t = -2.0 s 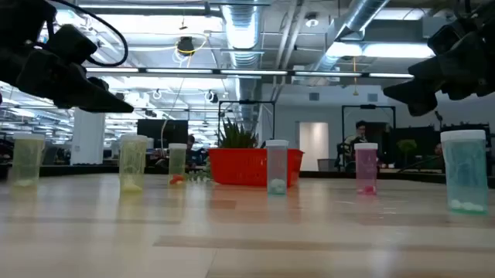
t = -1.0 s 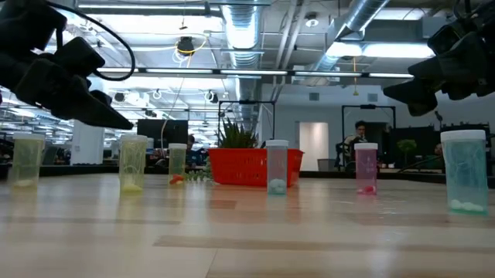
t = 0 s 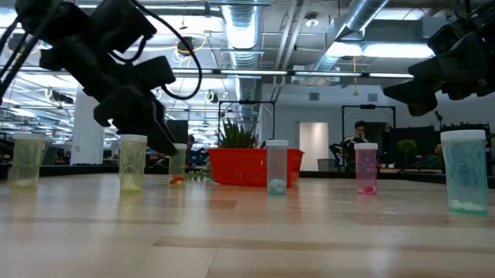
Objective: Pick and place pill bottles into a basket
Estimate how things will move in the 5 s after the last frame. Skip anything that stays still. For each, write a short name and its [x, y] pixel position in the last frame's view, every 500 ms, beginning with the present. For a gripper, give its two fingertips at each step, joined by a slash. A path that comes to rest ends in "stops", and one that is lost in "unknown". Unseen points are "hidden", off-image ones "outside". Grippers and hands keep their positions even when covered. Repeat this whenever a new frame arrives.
yellow bottle with red pills: [177, 164] [178, 164] [184, 154] [207, 124] [238, 114] [270, 130] hidden hidden hidden hidden hidden
robot's left gripper: [180, 151]/[177, 154] [184, 150]/[182, 153] [187, 147]/[186, 149] [212, 98]/[212, 98] [240, 100]/[242, 99] [282, 120]/[283, 121] [287, 139]/[289, 141] [290, 142]/[291, 143] [289, 152]/[291, 154] [290, 151]/[292, 155] [275, 100]/[272, 95]

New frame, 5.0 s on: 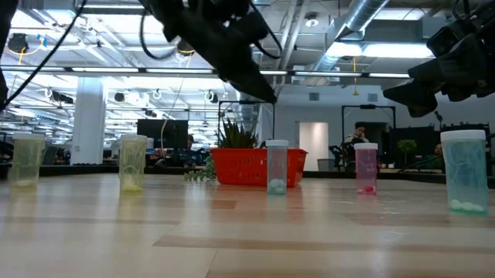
blue pill bottle: [277, 167] [277, 167] [277, 167] [277, 167] [277, 167] [278, 167] [283, 154] [290, 137] [285, 103] [285, 138] [285, 151]
robot's left gripper: [275, 100]/[272, 95] [256, 96]/[240, 94] [266, 127]/[250, 132] [277, 126]/[262, 130] [281, 142]/[267, 148] [285, 152]/[274, 160] [285, 151]/[281, 154] [294, 131]/[290, 131] [285, 100]/[283, 99] [286, 136]/[285, 136] [286, 144]/[285, 144]

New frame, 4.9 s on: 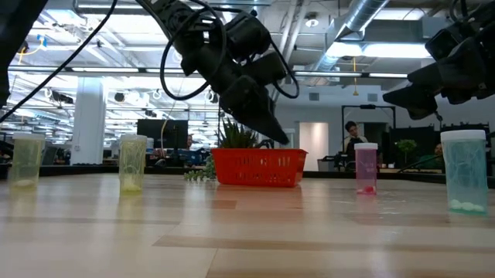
blue pill bottle: [285, 151] hidden hidden [284, 164] [283, 164] [277, 164] [273, 164] stops
red plastic basket: [258, 167] [259, 167] [259, 167] [256, 167] [254, 167] [246, 167] stops
robot's left gripper: [287, 143]/[286, 143] [287, 155]/[286, 155] [288, 158]/[286, 158] [285, 160]/[283, 161] [281, 148]/[279, 149] [251, 148]/[244, 146] [239, 93]/[230, 90] [163, 96]/[147, 88] [130, 120]/[106, 115] [135, 128]/[111, 126] [146, 144]/[121, 145]

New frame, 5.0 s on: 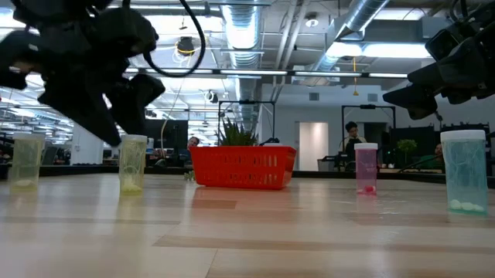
yellow pill bottle: [132, 164] [132, 164] [160, 130] [197, 103] [224, 117] [230, 150] [230, 150] [230, 157] [230, 163] [230, 164] hidden
robot's left gripper: [146, 144]/[121, 145] [156, 152]/[133, 155] [157, 148]/[146, 149] [217, 72]/[213, 72] [233, 117]/[230, 117] [235, 140]/[232, 141] [236, 140]/[233, 141] [235, 146]/[232, 147] [237, 155]/[235, 156] [238, 155]/[234, 156] [237, 111]/[231, 108]

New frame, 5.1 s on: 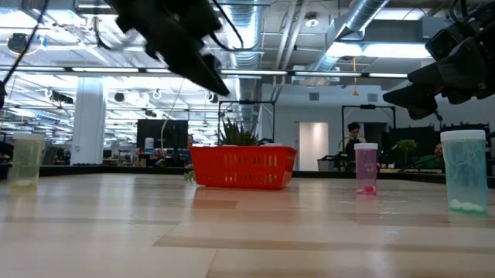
yellow pill bottle: [27, 162] [27, 162] [27, 162] [27, 162] [27, 162] [60, 136] [115, 93] [185, 75] [209, 113] [211, 146] [213, 144]
robot's left gripper: [228, 95]/[219, 91] [140, 74]/[124, 61] [71, 93]/[45, 80] [35, 140]/outside [46, 145]/[9, 146] [38, 145]/[20, 146] [99, 91]/[87, 90] [189, 61]/[185, 59] [209, 112]/[205, 109] [211, 137]/[207, 135] [215, 137]/[210, 136]

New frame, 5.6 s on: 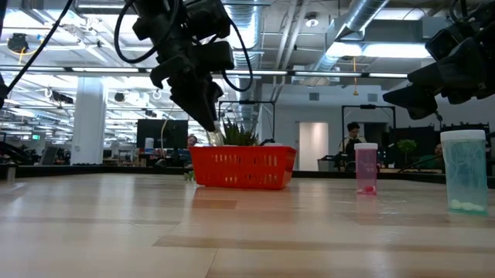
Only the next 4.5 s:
yellow pill bottle: [215, 142] [214, 154] [213, 162] stops
robot's left gripper: [217, 132]/[213, 131] [215, 148]/[210, 148] [216, 148]/[210, 148] [217, 134]/[209, 134] outside outside outside outside [111, 3]/outside [117, 52]/[97, 42]

